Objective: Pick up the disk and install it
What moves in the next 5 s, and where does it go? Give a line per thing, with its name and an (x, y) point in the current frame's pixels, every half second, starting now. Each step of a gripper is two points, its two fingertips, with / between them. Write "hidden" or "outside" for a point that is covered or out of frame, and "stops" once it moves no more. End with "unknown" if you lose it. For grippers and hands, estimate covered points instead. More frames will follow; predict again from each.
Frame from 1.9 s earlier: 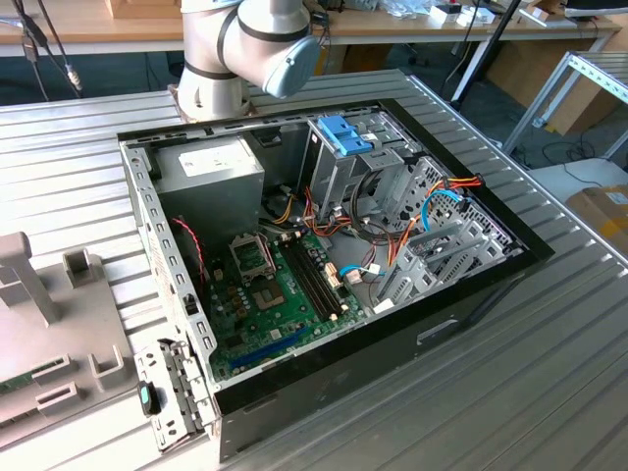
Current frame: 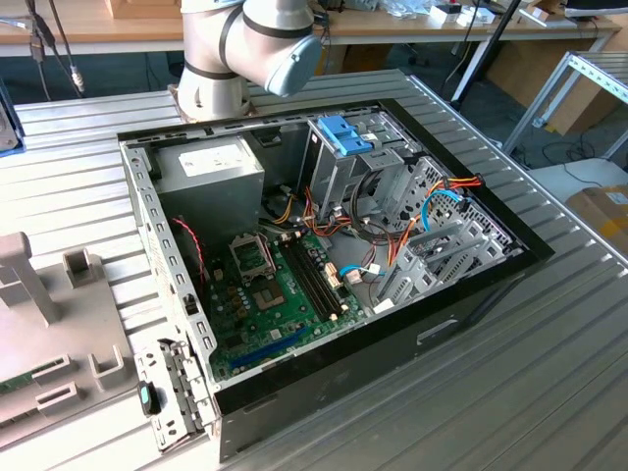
hard drive in blue caddy: (0, 74) (0, 73) (0, 72) (0, 71) (0, 68) (10, 66) (27, 64) (39, 63) (52, 62) (64, 61) (77, 60)
gripper: outside outside outside outside outside outside outside outside outside/(5, 12) outside/(15, 11) outside/(25, 11)

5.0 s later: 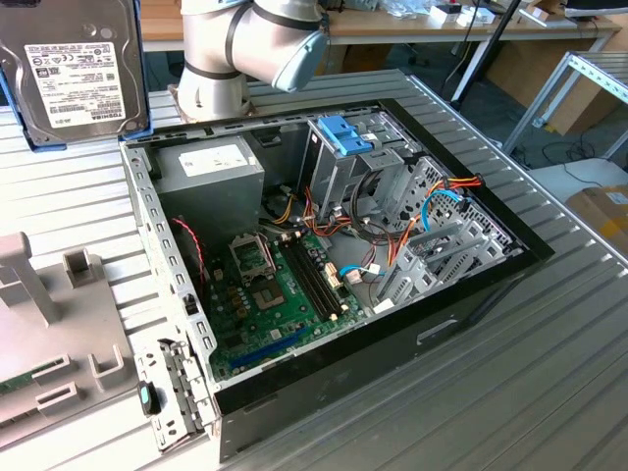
hard drive in blue caddy: (77, 60) (101, 58) (126, 56) (150, 54) (175, 52) (203, 50) (221, 49) (232, 49) (237, 49) (240, 52) (241, 54)
gripper: outside/(25, 11) outside/(52, 10) outside/(91, 9) outside/(123, 9) outside/(156, 8) outside/(187, 7) outside/(207, 7) outside/(223, 7) outside/(225, 7) outside/(227, 9) outside/(229, 11)

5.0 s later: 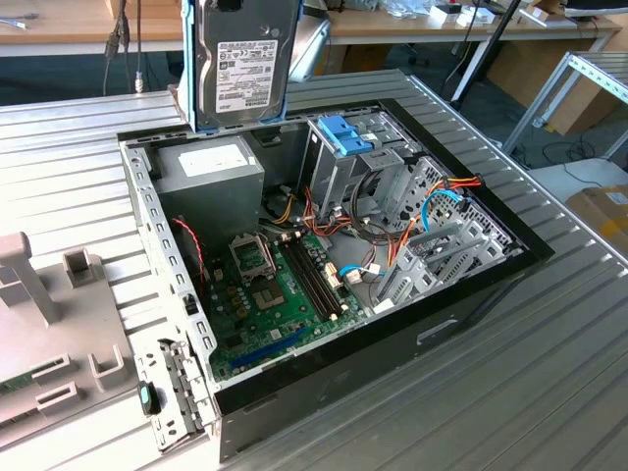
hard drive in blue caddy: (241, 54) (247, 59) (252, 64) (257, 69) (262, 74) (269, 83) (277, 93) (285, 105) (293, 116) (297, 119) (300, 123)
gripper: outside/(229, 11) (220, 3)/(232, 16) (227, 13)/(240, 27) (229, 14)/(242, 29) (237, 17)/(250, 32) (245, 27)/(259, 42) (254, 39)/(269, 55) (262, 50)/(278, 67) (271, 61)/(287, 79) (273, 64)/(289, 82) (276, 68)/(293, 86)

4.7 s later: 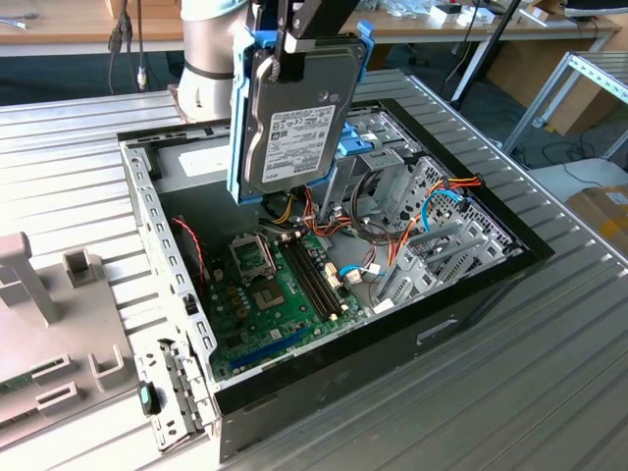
hard drive in blue caddy: (297, 120) (302, 126) (308, 135) (314, 138) (321, 138) (328, 138) (335, 138) (351, 139) (366, 144) (379, 152) (389, 158)
gripper: (273, 64)/(290, 83) (278, 71)/(295, 90) (286, 81)/(304, 101) (286, 86)/(304, 106) (287, 86)/(305, 106) (289, 87)/(307, 107) (298, 87)/(316, 107) (332, 83)/(351, 102) (349, 92)/(369, 112) (364, 101)/(385, 121) (386, 108)/(408, 128)

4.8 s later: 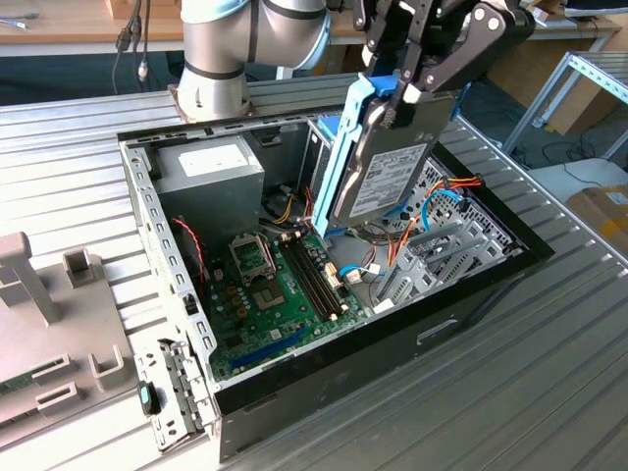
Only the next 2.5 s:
hard drive in blue caddy: (387, 157) (393, 158) (399, 160) (405, 161) (411, 163) (417, 165)
gripper: (375, 105)/(396, 125) (390, 109)/(411, 128) (390, 108)/(411, 128) (390, 108)/(412, 128) (394, 108)/(415, 128) (408, 110)/(429, 130)

